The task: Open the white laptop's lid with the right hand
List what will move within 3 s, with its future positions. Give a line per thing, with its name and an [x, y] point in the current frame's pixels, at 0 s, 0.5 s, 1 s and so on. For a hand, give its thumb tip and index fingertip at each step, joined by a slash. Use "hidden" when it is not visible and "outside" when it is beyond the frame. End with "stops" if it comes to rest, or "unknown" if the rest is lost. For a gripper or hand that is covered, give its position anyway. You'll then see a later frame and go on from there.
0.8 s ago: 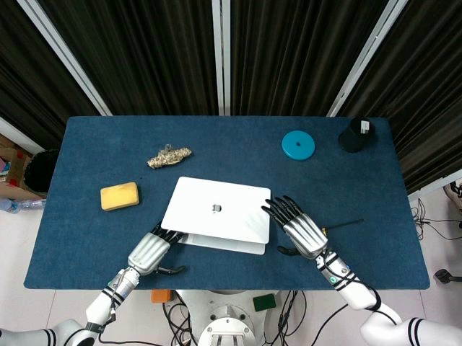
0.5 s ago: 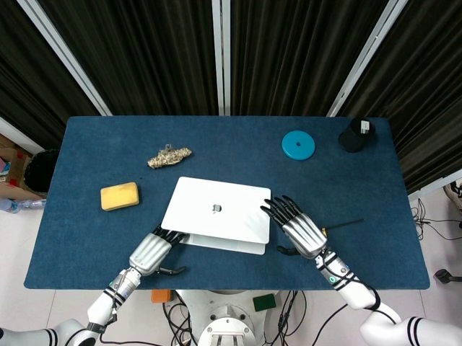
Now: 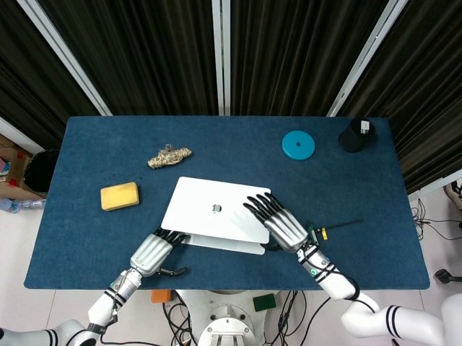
white laptop: [217, 215] [216, 213] [217, 213] [218, 197] [219, 189] stops
left hand: [188, 269]/[188, 236] [188, 269]/[191, 236] [187, 268]/[190, 236] [184, 267]/[186, 234] [180, 264]/[182, 232] [154, 250]/[151, 216] [118, 231]/[111, 196]
right hand: [261, 245]/[244, 204] [242, 228]/[228, 185] [246, 197]/[239, 146] [254, 165]/[258, 118] [258, 146]/[267, 101] [294, 172]/[300, 123] [349, 206]/[355, 157]

